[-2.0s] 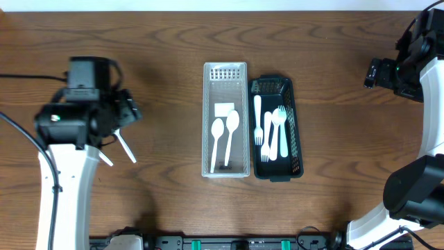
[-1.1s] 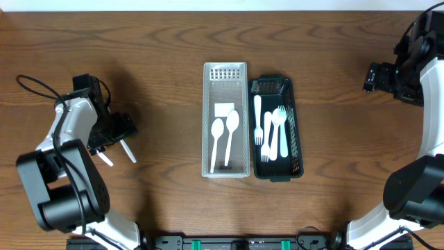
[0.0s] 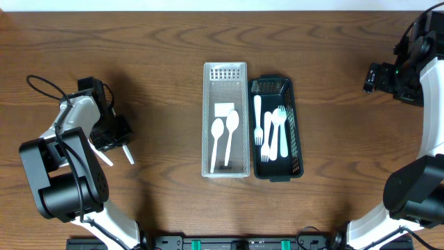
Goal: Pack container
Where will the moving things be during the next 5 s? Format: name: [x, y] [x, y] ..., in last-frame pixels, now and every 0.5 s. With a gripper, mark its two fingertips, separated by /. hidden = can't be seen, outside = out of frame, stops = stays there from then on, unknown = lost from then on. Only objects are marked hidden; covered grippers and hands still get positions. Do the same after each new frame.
white plastic spoon: [121, 138] [142, 117] [198, 123] [222, 128] stops
white plastic spoon: [90, 144] [90, 144] [90, 144] [90, 144] [90, 144] [90, 144] [90, 144] [90, 144] [91, 144] [95, 140] [124, 124]
robot's left gripper: [122, 144]/[123, 144] [141, 121]/[142, 121] [216, 124]/[216, 124] [217, 132]/[229, 134] [164, 100]/[182, 99] [50, 135]/[71, 113] [74, 153]/[92, 134] [86, 153]/[103, 138] [94, 149]/[99, 143] [97, 146]/[97, 146] [119, 112]/[120, 111]

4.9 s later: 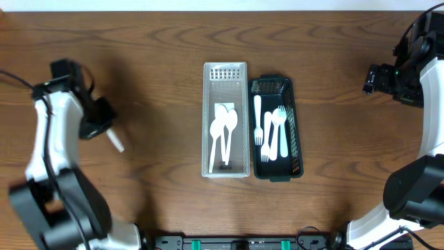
white plastic spoon: [105, 126] [199, 113] [223, 126] stops
robot's left gripper: [107, 126]/[108, 126] [202, 109]/[203, 109] [222, 125]/[226, 125] [188, 91]/[219, 95] [121, 58]/[158, 50] [99, 76]/[137, 66] [97, 134]/[135, 123] [101, 139]/[138, 129] stops
robot's right gripper: [366, 90]/[402, 100] [366, 90]/[402, 100] [365, 90]/[401, 100] [365, 81]/[402, 91] [340, 23]/[378, 26] [343, 41]/[383, 44] [342, 92]/[383, 97] [328, 138]/[363, 143] [327, 155]/[361, 159] [344, 135]/[384, 142] [346, 127]/[387, 132]

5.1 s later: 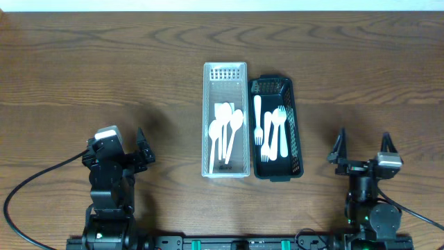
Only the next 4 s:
robot's left gripper: [102, 139]/[138, 129] [102, 139]/[138, 129] [102, 139]/[138, 129] [102, 140]/[139, 130] [94, 141]/[133, 132] [120, 142]/[155, 140] [126, 140]/[162, 142] stops
robot's right gripper: [342, 128]/[383, 132] [320, 139]/[357, 138] stops

